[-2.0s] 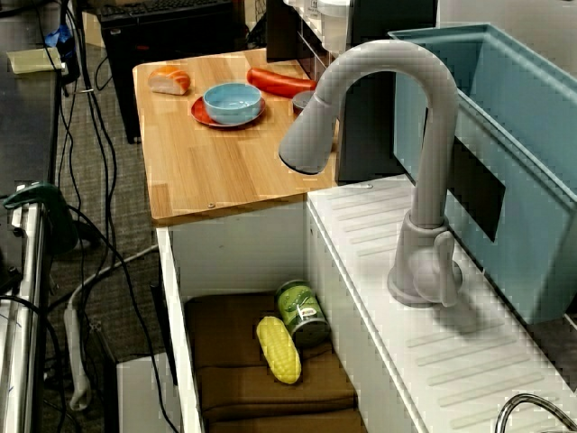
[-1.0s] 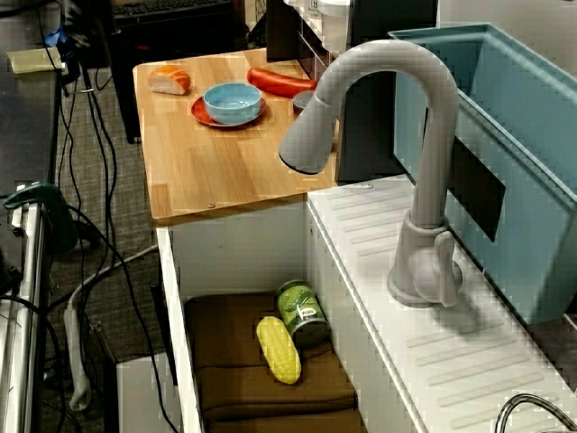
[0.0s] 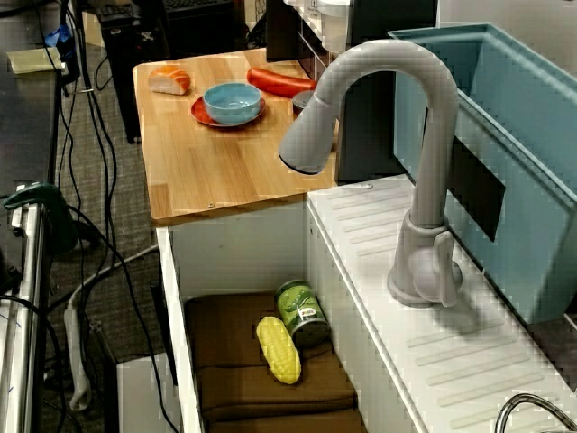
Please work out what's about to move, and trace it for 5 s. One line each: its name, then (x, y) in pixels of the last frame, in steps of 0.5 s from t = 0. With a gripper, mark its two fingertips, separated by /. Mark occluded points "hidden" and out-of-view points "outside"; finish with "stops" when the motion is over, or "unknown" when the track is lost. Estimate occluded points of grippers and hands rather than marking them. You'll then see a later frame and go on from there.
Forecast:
black robot gripper: (150, 60)/(157, 40) (175, 67)/(181, 46) (201, 75)/(204, 52) (215, 87)/(216, 63) (222, 104)/(221, 77) (232, 111)/(227, 84) (243, 111)/(235, 85) (249, 105)/(240, 82) (247, 104)/(240, 81) (247, 112)/(239, 87) (252, 124)/(244, 97)

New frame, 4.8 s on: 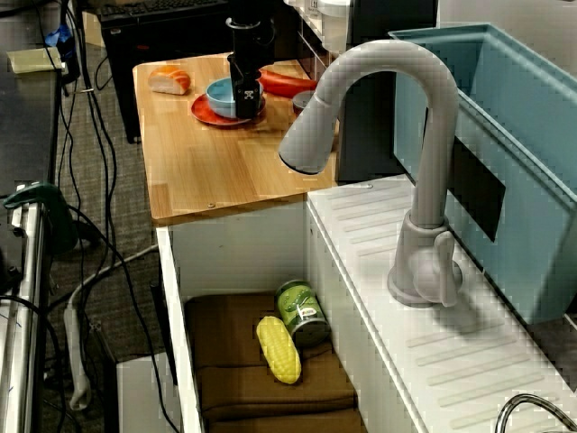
light blue bowl: (234, 97) (233, 104) (231, 114) (225, 119) (225, 119) (225, 119) (225, 119) (225, 119) (225, 119) (231, 126) (232, 139)
red plate: (228, 108) (229, 112) (232, 118) (228, 124) (228, 124) (228, 124) (228, 124) (228, 124) (228, 124) (235, 129) (237, 139)
black robot gripper: (247, 117)/(239, 91) (243, 131)/(238, 103) (226, 144)/(226, 113) (211, 148)/(211, 116) (206, 170)/(208, 134) (211, 136)/(211, 106) (213, 124)/(213, 95) (223, 142)/(220, 111) (233, 139)/(225, 108) (239, 159)/(233, 126) (234, 187)/(231, 151)

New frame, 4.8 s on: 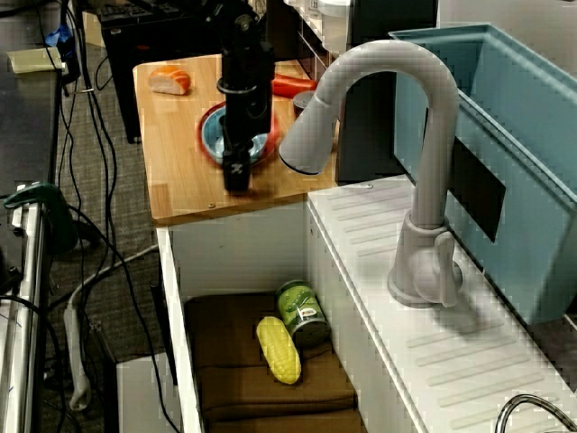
light blue bowl: (234, 135) (230, 144) (227, 152) stops
red plate: (238, 134) (235, 145) (231, 155) stops
black robot gripper: (236, 190)/(234, 153) (230, 183)/(227, 147) (223, 176)/(221, 141) (221, 147)/(219, 115) (222, 103)/(218, 76) (223, 100)/(219, 74) (215, 99)/(213, 73) (212, 108)/(210, 81) (211, 112)/(209, 84) stops

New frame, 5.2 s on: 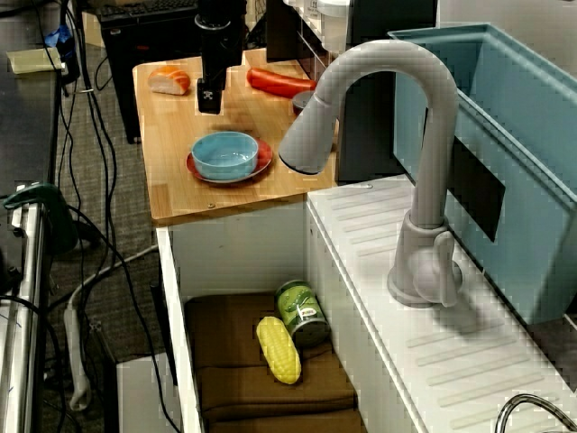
black robot gripper: (209, 112)/(213, 86) (207, 104)/(224, 83) (208, 94)/(227, 76) (223, 89)/(238, 69) (224, 97)/(237, 77) (229, 93)/(242, 71) (235, 89)/(247, 65) (240, 81)/(251, 56) (244, 70)/(255, 48) (250, 71)/(261, 50) (256, 76)/(268, 55)

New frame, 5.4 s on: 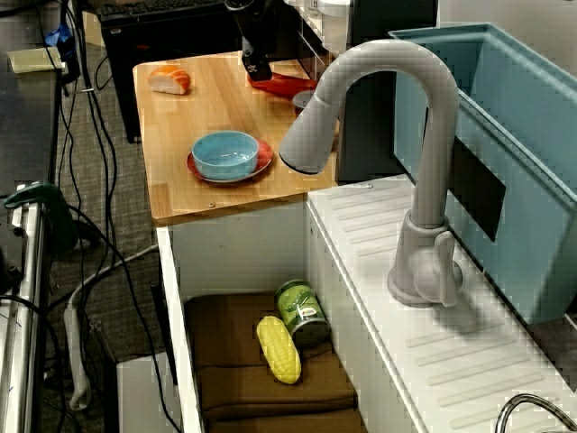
red toy sausage: (282, 84) (282, 84) (282, 84) (282, 84) (282, 84) (282, 84) (279, 83) (277, 82) (273, 83) (266, 85) (259, 87)
black robot gripper: (261, 79)/(273, 59) (263, 82)/(276, 60) (265, 84)/(279, 61) (267, 86)/(282, 62) (269, 89)/(282, 65) (271, 91)/(280, 69) (270, 89)/(277, 70) (268, 86)/(275, 71) (262, 86)/(269, 72) (256, 86)/(263, 73) (246, 87)/(254, 74)

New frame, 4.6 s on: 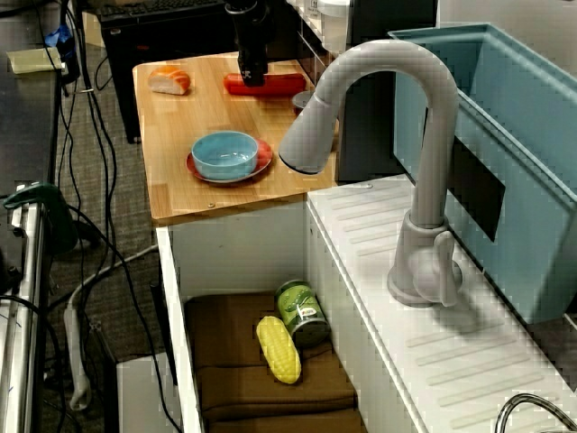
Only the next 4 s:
red toy sausage: (264, 85) (257, 87) (251, 90) stops
black robot gripper: (254, 86)/(261, 73) (244, 87)/(252, 75) (235, 91)/(243, 78) (229, 94)/(238, 81) (225, 93)/(234, 77) (224, 85)/(229, 66) (231, 86)/(225, 64) (237, 96)/(227, 74) (243, 107)/(229, 83)

